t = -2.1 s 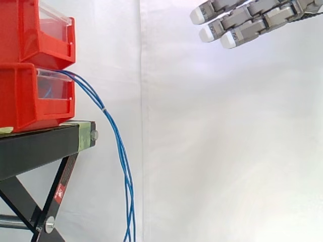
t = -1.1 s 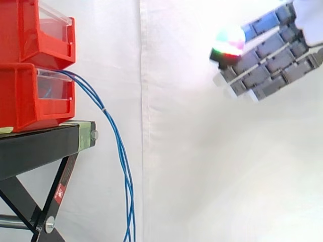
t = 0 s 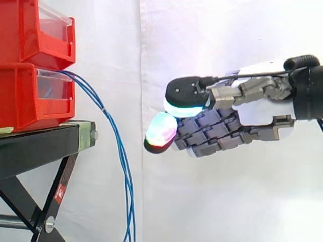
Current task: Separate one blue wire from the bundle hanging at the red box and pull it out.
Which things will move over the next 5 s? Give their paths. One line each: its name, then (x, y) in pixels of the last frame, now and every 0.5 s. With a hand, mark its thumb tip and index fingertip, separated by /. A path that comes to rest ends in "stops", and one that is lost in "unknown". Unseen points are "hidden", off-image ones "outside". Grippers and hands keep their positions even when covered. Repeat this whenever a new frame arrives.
five-fingered robot hand: (174, 105)/(159, 133) (140, 125)/(127, 147) (130, 123)/(123, 144) (118, 116)/(113, 140) (106, 110)/(102, 136) (94, 103)/(92, 132) (93, 101)/(92, 130) (92, 98)/(91, 129) (92, 99)/(91, 130) (97, 105)/(93, 135) (100, 109)/(95, 139)

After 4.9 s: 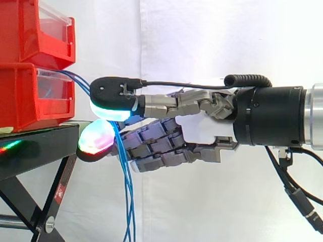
blue wire bundle: (121, 149) (121, 149) (121, 149) (123, 148) (124, 148) (125, 148) (121, 148) (118, 149) (114, 150) (112, 149) (115, 148)
five-fingered robot hand: (100, 109)/(95, 139) (101, 106)/(95, 137) (103, 99)/(98, 128) (101, 96)/(98, 121) (98, 92)/(98, 115) (96, 90)/(98, 110) (97, 95)/(99, 114) (98, 102)/(101, 121) (92, 108)/(96, 126) (90, 107)/(92, 126) (91, 102)/(90, 121)

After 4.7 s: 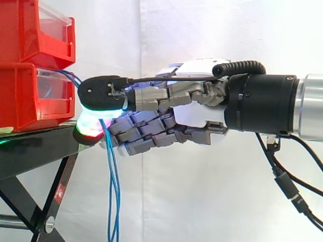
blue wire bundle: (111, 149) (117, 147) (124, 145) (133, 142) (144, 141) (129, 142) (146, 133) (157, 121) (172, 115) (186, 120) (186, 128)
five-fingered robot hand: (89, 107)/(90, 126) (92, 99)/(91, 117) (94, 90)/(92, 109) (96, 84)/(93, 104) (97, 87)/(93, 110) (98, 82)/(91, 105) (99, 68)/(90, 95) (104, 53)/(90, 84) (109, 47)/(93, 80) (109, 55)/(95, 88) (109, 69)/(97, 100)

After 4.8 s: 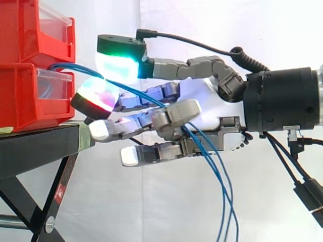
blue wire bundle: (184, 126) (188, 132) (194, 128) (210, 112) (215, 112) (225, 105) (237, 95) (237, 94) (236, 94) (237, 93) (242, 99)
five-fingered robot hand: (108, 65)/(96, 96) (109, 76)/(99, 106) (112, 71)/(103, 101) (127, 60)/(120, 88) (134, 64)/(127, 91) (145, 62)/(139, 87) (157, 57)/(151, 81) (158, 57)/(151, 79) (158, 56)/(151, 77) (160, 51)/(152, 75) (165, 60)/(159, 85)

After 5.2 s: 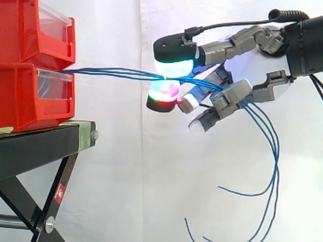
blue wire bundle: (245, 103) (245, 103) (244, 102) (240, 98) (238, 95) (239, 95) (240, 96) (241, 96) (254, 88) (256, 86) (249, 101)
five-fingered robot hand: (168, 67)/(163, 92) (168, 66)/(164, 92) (167, 66)/(164, 90) (164, 58)/(160, 85) (163, 52)/(158, 81) (162, 54)/(157, 81) (162, 58)/(158, 82) (164, 60)/(160, 83) (164, 61)/(159, 75) (164, 59)/(158, 76) (169, 73)/(166, 93)

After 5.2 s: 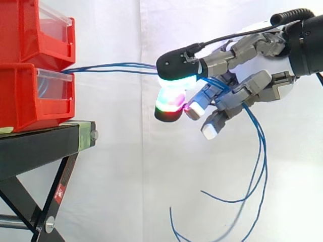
blue wire bundle: (246, 108) (240, 95) (236, 86) (236, 84) (238, 87) (234, 86) (230, 86) (230, 86) (232, 87) (234, 87) (235, 87)
five-fingered robot hand: (171, 81)/(170, 101) (163, 53)/(161, 78) (157, 35)/(156, 64) (156, 38)/(156, 67) (157, 49)/(157, 73) (155, 43)/(154, 66) (154, 38)/(151, 61) (154, 38)/(151, 61) (154, 36)/(152, 61) stops

